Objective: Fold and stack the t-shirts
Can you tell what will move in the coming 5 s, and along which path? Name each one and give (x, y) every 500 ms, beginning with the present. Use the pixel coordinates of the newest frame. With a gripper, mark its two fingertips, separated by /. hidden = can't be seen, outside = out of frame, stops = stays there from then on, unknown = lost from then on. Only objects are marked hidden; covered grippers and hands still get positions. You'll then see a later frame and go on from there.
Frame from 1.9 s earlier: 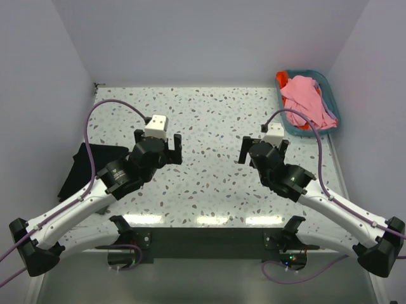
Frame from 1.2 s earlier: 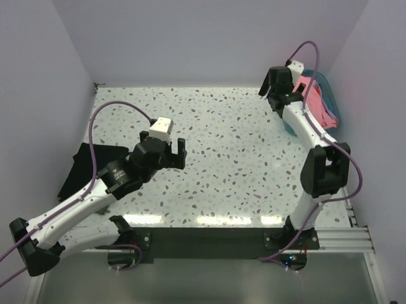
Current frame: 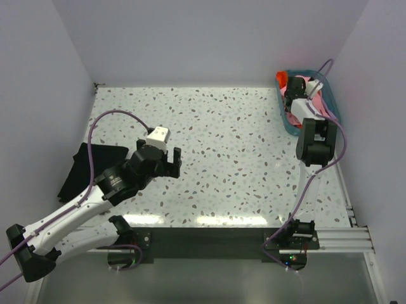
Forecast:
pink t-shirt: (308, 102) (308, 101) (304, 98) (256, 82) (216, 125) (204, 152) (202, 155) (202, 155) (202, 155) (200, 155) (208, 161)
robot's left gripper: (158, 156)/(181, 161) (158, 156)/(181, 161) (158, 155)/(181, 160) (155, 154)/(178, 157) (155, 154)/(178, 155) (156, 170)/(176, 166) (157, 181)/(170, 174) (153, 189)/(165, 180) (156, 180)/(157, 179) (148, 173)/(148, 173) (139, 169)/(139, 169)
robot's right gripper: (298, 106)/(299, 107) (306, 97)/(306, 97) (308, 74)/(308, 74) (254, 45)/(254, 45) (246, 60)/(248, 60) (246, 145)/(263, 149) (232, 156)/(246, 159) (224, 153)/(236, 155) (230, 155)/(233, 155) (241, 147)/(241, 147) (270, 163)/(270, 163)

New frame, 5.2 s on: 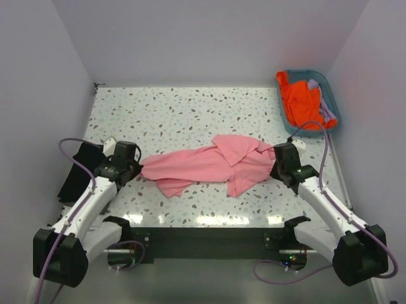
pink t-shirt: (213, 165) (213, 166) (213, 166) (213, 166) (212, 166) (207, 165) (206, 160) (200, 145) (194, 117) (190, 67) (198, 120)
robot's left gripper: (137, 169)/(137, 169) (140, 174)/(140, 174) (142, 174)/(142, 174) (143, 174)/(143, 174) (142, 175)/(142, 175) (143, 168)/(143, 168) (127, 127)/(127, 127) (117, 98)/(117, 98) (138, 53)/(138, 53) (114, 30)/(114, 30) (143, 156)/(143, 156)
robot's right gripper: (276, 172)/(276, 172) (253, 167)/(263, 168) (235, 185)/(244, 184) (237, 193)/(245, 192) (248, 186)/(248, 186) (263, 157)/(263, 157) (295, 122)/(295, 122) (291, 80)/(291, 80) (235, 39)/(235, 39) (257, 29)/(257, 29) (255, 163)/(255, 163)

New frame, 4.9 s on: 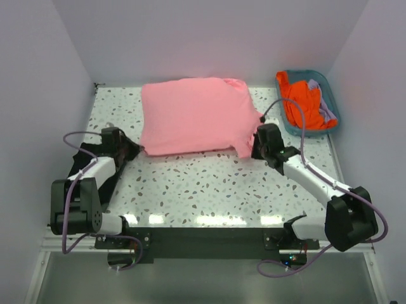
pink t-shirt: (197, 117) (202, 138) (199, 141) (199, 141) (199, 141) (200, 141) (201, 141) (201, 141) (201, 141) (202, 142) (204, 145)
robot's left gripper: (142, 147)/(142, 147) (137, 165)/(139, 162) (131, 173)/(136, 166) (134, 177)/(139, 171) (130, 187)/(135, 180) (132, 193)/(137, 187) (134, 189)/(137, 186) (136, 187)/(136, 187) (135, 188)/(135, 188) (135, 188)/(135, 188) (133, 185)/(133, 185)
robot's right gripper: (254, 150)/(254, 150) (253, 172)/(264, 175) (248, 165)/(257, 166) (246, 173)/(254, 174) (256, 175)/(256, 175) (264, 179)/(264, 179) (266, 181)/(269, 183) (263, 183)/(274, 187) (264, 188)/(267, 189) (273, 182)/(273, 182) (280, 180)/(280, 180)

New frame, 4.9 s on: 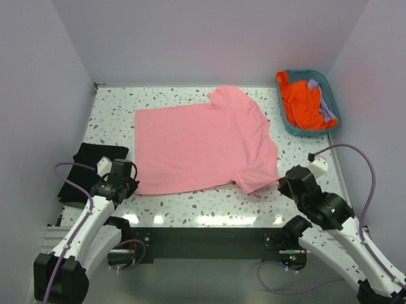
pink t-shirt: (204, 145) (202, 143) (204, 137) (205, 133) stops
robot's left gripper: (133, 186)/(133, 186) (135, 175)/(135, 175) (132, 158)/(132, 158) (136, 148)/(136, 148) (134, 148)/(134, 148) (137, 146)/(137, 146) (130, 148)/(137, 138) (138, 156)/(143, 151) (140, 164)/(141, 163) (139, 165)/(139, 165) (139, 166)/(139, 166)
robot's right gripper: (280, 180)/(280, 180) (268, 161)/(268, 161) (259, 131)/(259, 131) (263, 119)/(263, 119) (269, 121)/(269, 121) (269, 123)/(269, 123) (270, 125)/(270, 125) (262, 118)/(266, 119) (253, 127)/(263, 131) (239, 140)/(247, 142) (239, 144)/(239, 144)

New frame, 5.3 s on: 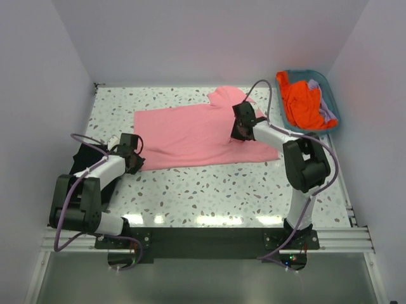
pink t-shirt: (204, 133) (204, 133) (204, 133) (204, 133) (205, 136) (209, 147) (213, 156) stops
robot's left gripper: (139, 167)/(139, 167) (138, 168)/(141, 164) (130, 171)/(138, 161) (131, 172)/(137, 165) (134, 169)/(134, 169) (132, 181)/(132, 181) (122, 172)/(131, 160) (133, 127)/(141, 120) (140, 133)/(145, 129) (142, 130)/(144, 128) (141, 131)/(148, 126)
robot's right gripper: (235, 137)/(235, 137) (224, 127)/(236, 129) (260, 139)/(272, 143) (269, 154)/(282, 161) (276, 159)/(276, 159) (289, 166)/(289, 166) (277, 152)/(293, 162) (250, 104)/(265, 107) (241, 104)/(256, 104) (241, 104)/(252, 103) (238, 106)/(247, 105)

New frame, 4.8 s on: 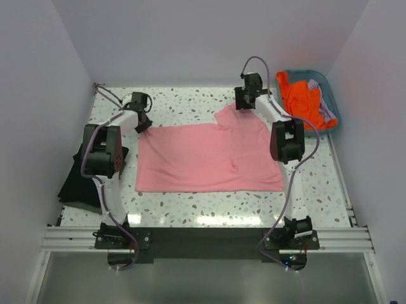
pink t-shirt: (213, 156) (213, 156) (213, 156) (213, 156) (213, 156) (213, 156) (213, 155) (213, 153) (211, 154) (211, 160) (212, 164)
robot's left gripper: (142, 130)/(146, 127) (141, 129)/(148, 124) (141, 127)/(146, 123) (141, 129)/(143, 127) (142, 128)/(142, 128) (143, 128)/(143, 128) (143, 125)/(143, 125) (140, 124)/(140, 124) (137, 130)/(137, 130) (135, 144)/(135, 144) (136, 157)/(136, 157)
robot's right gripper: (238, 106)/(249, 105) (242, 106)/(243, 106) (239, 107)/(245, 106) (238, 106)/(249, 106) (238, 105)/(249, 105) (242, 106)/(243, 106) (247, 101)/(247, 101) (254, 97)/(254, 97) (262, 106)/(262, 106) (268, 123)/(268, 123) (271, 140)/(271, 140)

